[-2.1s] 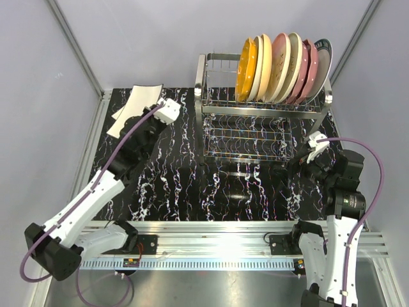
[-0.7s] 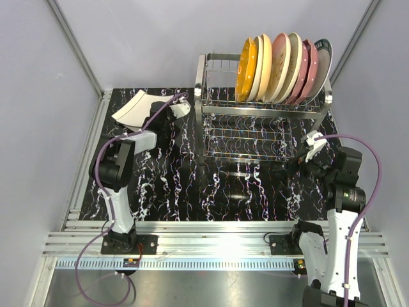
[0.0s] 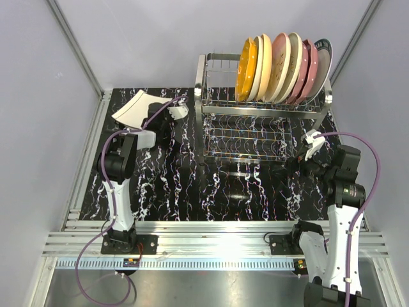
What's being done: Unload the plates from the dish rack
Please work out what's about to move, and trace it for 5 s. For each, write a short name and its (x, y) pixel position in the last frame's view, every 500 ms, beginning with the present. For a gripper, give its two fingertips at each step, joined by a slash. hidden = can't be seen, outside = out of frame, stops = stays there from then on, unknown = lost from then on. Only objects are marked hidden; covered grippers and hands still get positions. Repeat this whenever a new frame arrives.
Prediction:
robot's left gripper: (158, 107)/(162, 112) (154, 103)/(163, 115) (154, 107)/(163, 120) (147, 110)/(159, 122) (142, 96)/(161, 105) (140, 90)/(162, 93) (127, 109)/(151, 108) (122, 133)/(146, 133) (132, 132)/(153, 133) (147, 120)/(164, 126) (157, 122)/(176, 130)
robot's right gripper: (274, 171)/(291, 160) (274, 171)/(291, 160) (274, 171)/(291, 160) (274, 171)/(291, 160) (275, 170)/(292, 159) (283, 154)/(300, 139) (273, 115)/(288, 97) (254, 96)/(271, 81) (255, 89)/(276, 75) (272, 96)/(299, 79) (277, 75)/(297, 67)

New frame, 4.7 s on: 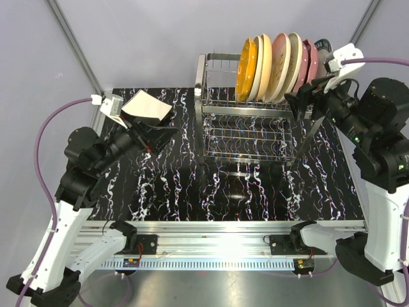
pink and cream plate with twig motif: (277, 68) (277, 68) (277, 68) (277, 68) (277, 68) (277, 68) (277, 68) (277, 68) (277, 68) (281, 65) (287, 59)
robot's left gripper: (159, 119)/(176, 127) (149, 126)/(168, 134) (149, 131)/(169, 138) stops
robot's right gripper: (285, 93)/(310, 80) (270, 72)/(289, 68) (280, 63)/(299, 64) (280, 60)/(298, 60) (273, 61)/(288, 61) (273, 60)/(290, 62) (278, 60)/(288, 61) (282, 61)/(286, 62) (282, 57)/(286, 58) (288, 51)/(293, 52) (295, 41)/(300, 42)

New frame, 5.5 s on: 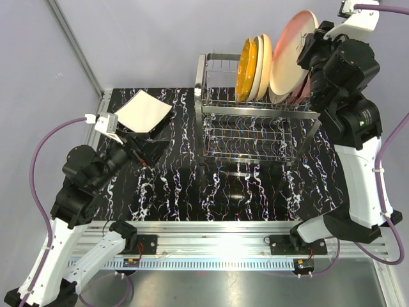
pink and cream plate with twig motif: (293, 53) (301, 58) (309, 64) (308, 75) (290, 96) (273, 117) (260, 117) (240, 148) (206, 155) (180, 167) (167, 172)
robot's left gripper: (150, 134)/(169, 140) (153, 134)/(170, 140) (159, 130)/(174, 138) (184, 130)/(194, 138) (232, 134)/(244, 141) (239, 122)/(251, 123) (235, 113)/(236, 113) (215, 137)/(215, 138) (176, 145)/(177, 145) (153, 160)/(155, 161) (151, 166)/(153, 166)
robot's right gripper: (310, 34)/(315, 36) (321, 33)/(326, 35) (328, 36)/(333, 38) (346, 57)/(350, 59) (316, 83)/(319, 85) (295, 92)/(298, 93) (285, 92)/(288, 93) (263, 106)/(275, 98) (262, 129)/(277, 108) (267, 151)/(285, 130) (270, 160)/(289, 142)

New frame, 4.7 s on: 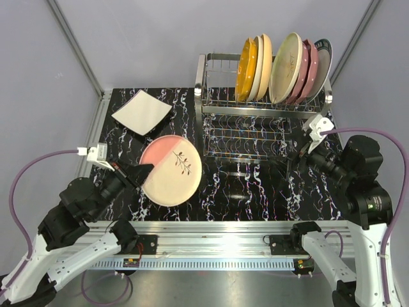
pink and cream plate with twig motif: (171, 171) (166, 172) (157, 156) (162, 147) (165, 144) (171, 144) (183, 135) (185, 138) stops
robot's left gripper: (150, 164)/(152, 164) (149, 165)/(152, 164) (140, 152)/(142, 150) (146, 145)/(147, 144) (149, 144)/(149, 143) (155, 145)/(156, 143) (168, 134)/(170, 131) (165, 142)/(171, 135) (151, 142)/(160, 132) (130, 128)/(147, 117) (148, 104)/(168, 110)
robot's right gripper: (269, 155)/(287, 135) (269, 163)/(287, 145) (266, 168)/(283, 151) (263, 173)/(278, 157) (264, 173)/(280, 156) stops

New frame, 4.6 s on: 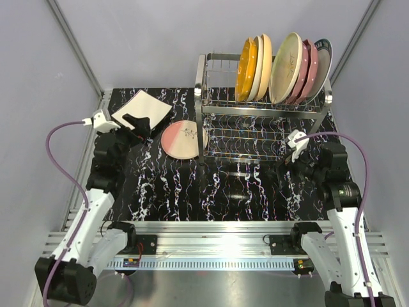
yellow-orange dotted plate: (246, 70) (246, 70) (246, 70) (246, 70) (246, 70) (246, 70) (246, 70) (245, 69) (243, 68) (242, 65) (242, 61)
robot's left gripper: (129, 127)/(147, 118) (160, 95)/(180, 105) (224, 67)/(238, 76) (238, 71)/(249, 77) (242, 75)/(249, 80) (247, 80)/(252, 84) (249, 81)/(252, 84) (249, 73)/(252, 75) (243, 61)/(245, 62) (243, 54)/(244, 54) (241, 47)/(242, 46)

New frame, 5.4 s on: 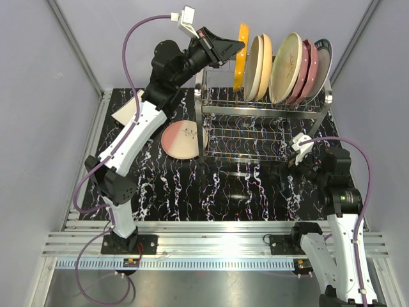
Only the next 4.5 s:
yellow-orange dotted plate: (241, 58) (240, 54) (236, 48) (230, 53) (218, 73) (206, 94) (205, 123) (215, 148) (221, 170) (225, 187)
robot's left gripper: (241, 41)/(242, 41) (239, 37)/(240, 37) (235, 30)/(235, 29) (225, 22)/(225, 21) (204, 36)/(204, 35) (196, 77)/(195, 77) (198, 108)/(198, 108) (214, 135)/(214, 134) (226, 156)/(226, 156) (231, 177)/(231, 177)
robot's right gripper: (270, 173)/(287, 158) (270, 173)/(288, 158) (270, 173)/(288, 158) (270, 173)/(288, 158) (269, 175)/(285, 159) (268, 176)/(283, 159) (264, 181)/(275, 163) (264, 183)/(274, 165) (265, 192)/(270, 168) (264, 190)/(265, 163)

